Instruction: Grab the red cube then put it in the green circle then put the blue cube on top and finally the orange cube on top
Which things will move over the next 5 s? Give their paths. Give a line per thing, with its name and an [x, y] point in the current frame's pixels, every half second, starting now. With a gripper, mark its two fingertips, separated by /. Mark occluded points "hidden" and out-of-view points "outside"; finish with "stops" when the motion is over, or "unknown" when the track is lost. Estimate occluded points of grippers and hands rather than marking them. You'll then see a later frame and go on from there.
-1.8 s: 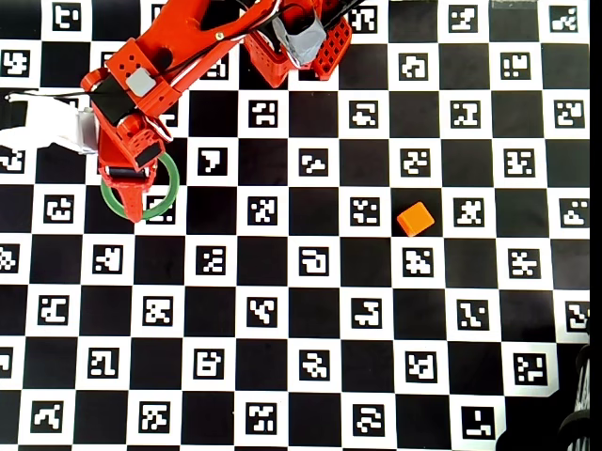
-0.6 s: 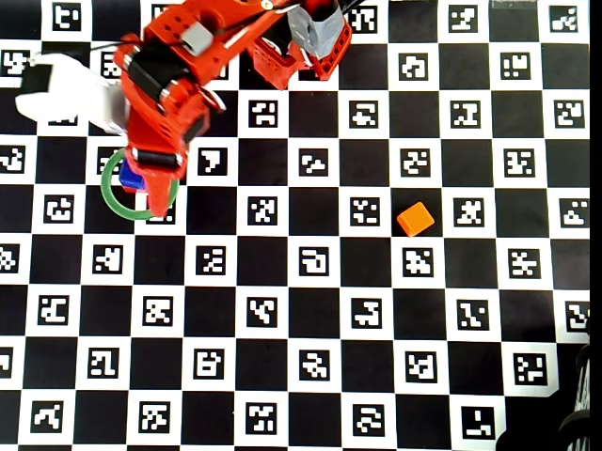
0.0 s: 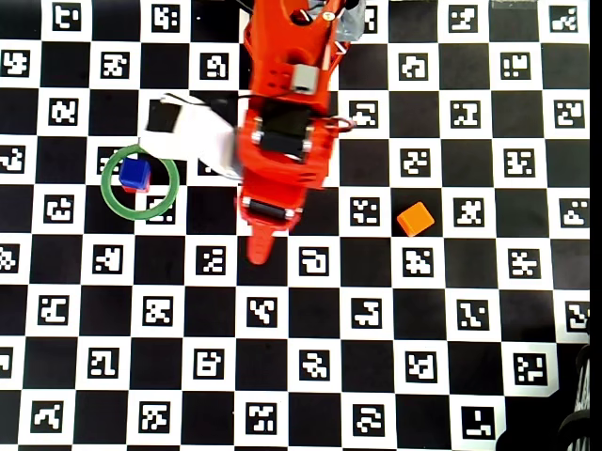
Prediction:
red robot gripper: [257, 263]/[272, 200] [346, 255]/[357, 194] [426, 247]/[433, 188] [463, 241]/[464, 179] [449, 243]/[452, 186] [431, 258]/[437, 201] [421, 265]/[429, 207] [409, 266]/[419, 209] [410, 265]/[416, 209] [419, 264]/[413, 209] [430, 260]/[410, 208]

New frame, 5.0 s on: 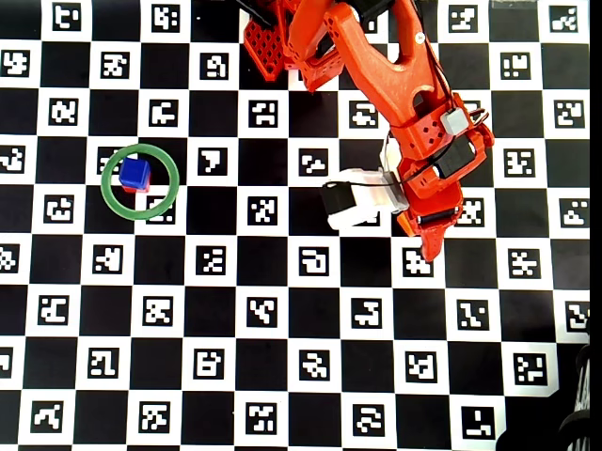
orange cube: [415, 219] [415, 219] [415, 219] [414, 218] [414, 217] hidden hidden [147, 194] [125, 170] [127, 159] [129, 163]
red robot gripper: [430, 260]/[410, 208] [435, 258]/[409, 207] [442, 265]/[410, 207] [430, 251]/[408, 207] [413, 229]/[401, 207] [395, 231]/[384, 209] [318, 233]/[312, 209] [194, 213]/[195, 189] [123, 183]/[128, 158] [125, 173]/[129, 148] [127, 177]/[131, 151]

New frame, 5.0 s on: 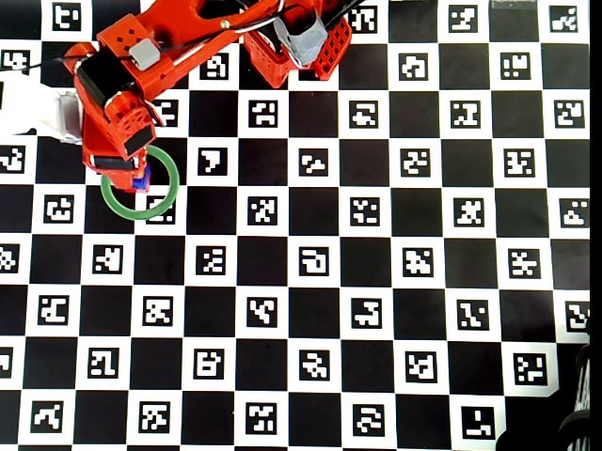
red robot gripper: [127, 177]/[131, 151] [127, 179]/[131, 155] [129, 181]/[133, 157] [130, 181]/[133, 157] [128, 180]/[132, 156] [127, 194]/[132, 156] [124, 213]/[130, 154] [125, 209]/[129, 150] [135, 205]/[140, 153] [168, 203]/[173, 171] [224, 202]/[225, 193]

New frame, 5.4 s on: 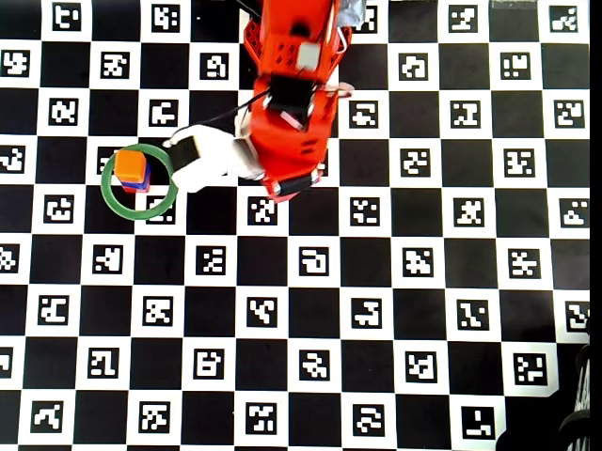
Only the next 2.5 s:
red robot gripper: [279, 200]/[276, 195] [282, 203]/[276, 201] [285, 206]/[278, 206] [287, 184]/[280, 185] [287, 168]/[281, 169] [287, 168]/[281, 169]

